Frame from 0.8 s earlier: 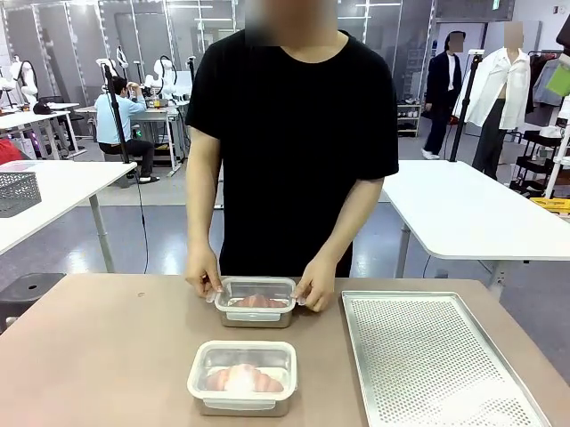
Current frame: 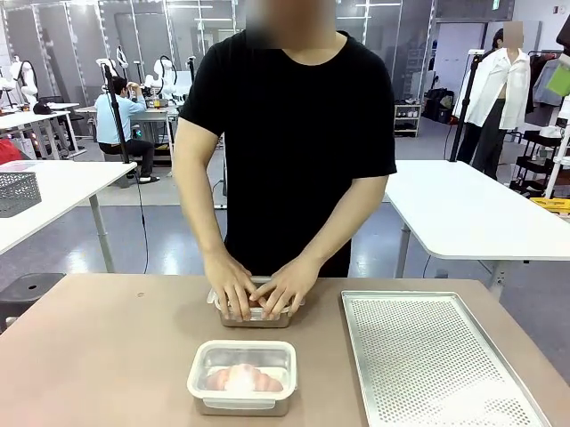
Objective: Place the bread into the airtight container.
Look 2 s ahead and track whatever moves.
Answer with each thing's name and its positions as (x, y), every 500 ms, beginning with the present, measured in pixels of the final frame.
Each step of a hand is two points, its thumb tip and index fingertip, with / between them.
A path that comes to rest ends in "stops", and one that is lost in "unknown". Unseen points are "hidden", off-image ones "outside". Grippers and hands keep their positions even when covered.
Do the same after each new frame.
hand on the left: (256, 294)/(248, 319) (256, 275)/(248, 304) (237, 297)/(228, 321) (227, 289)/(220, 305) (221, 271)/(216, 278)
hand on the right: (251, 298)/(265, 317) (257, 277)/(264, 306) (273, 299)/(271, 313) (300, 279)/(298, 285) (329, 246)/(330, 246)

